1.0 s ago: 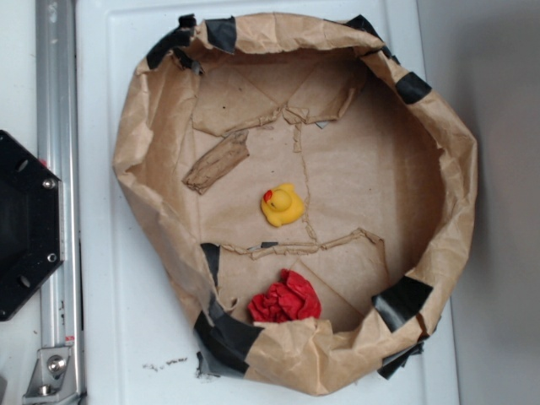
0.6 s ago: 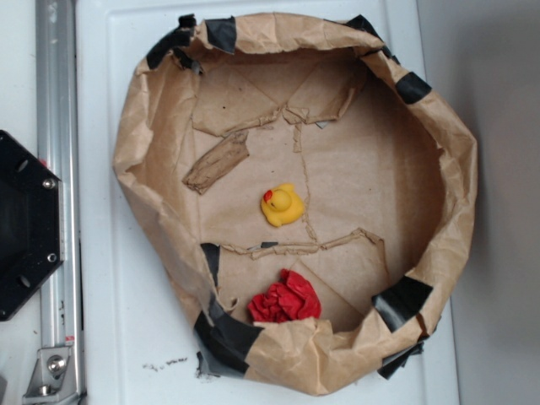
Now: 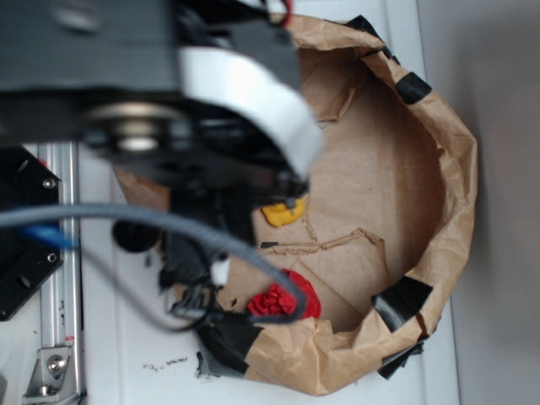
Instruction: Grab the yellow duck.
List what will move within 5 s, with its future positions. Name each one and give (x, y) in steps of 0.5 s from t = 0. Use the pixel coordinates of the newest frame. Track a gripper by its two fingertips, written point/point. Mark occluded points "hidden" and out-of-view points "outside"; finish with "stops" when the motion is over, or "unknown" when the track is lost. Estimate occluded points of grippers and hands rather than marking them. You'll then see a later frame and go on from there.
yellow rubber duck: (283, 205) (283, 205) (283, 205) (283, 205) (283, 205) (283, 206) (287, 208) hidden hidden hidden (302, 214)
red crumpled paper: (285, 300) (285, 300) (285, 300) (285, 300) (285, 300) (285, 300) (285, 300) (287, 306) (291, 315) (299, 319) (305, 318)
black robot gripper: (190, 156)/(262, 160) (259, 150)/(317, 161) (264, 154)/(319, 167) (261, 173)/(316, 185) (257, 175)/(312, 187) (252, 161)/(304, 181) (258, 165)/(308, 186) (260, 180)/(310, 200) (261, 202)/(310, 221) (272, 211)/(319, 230) (283, 209)/(325, 227)

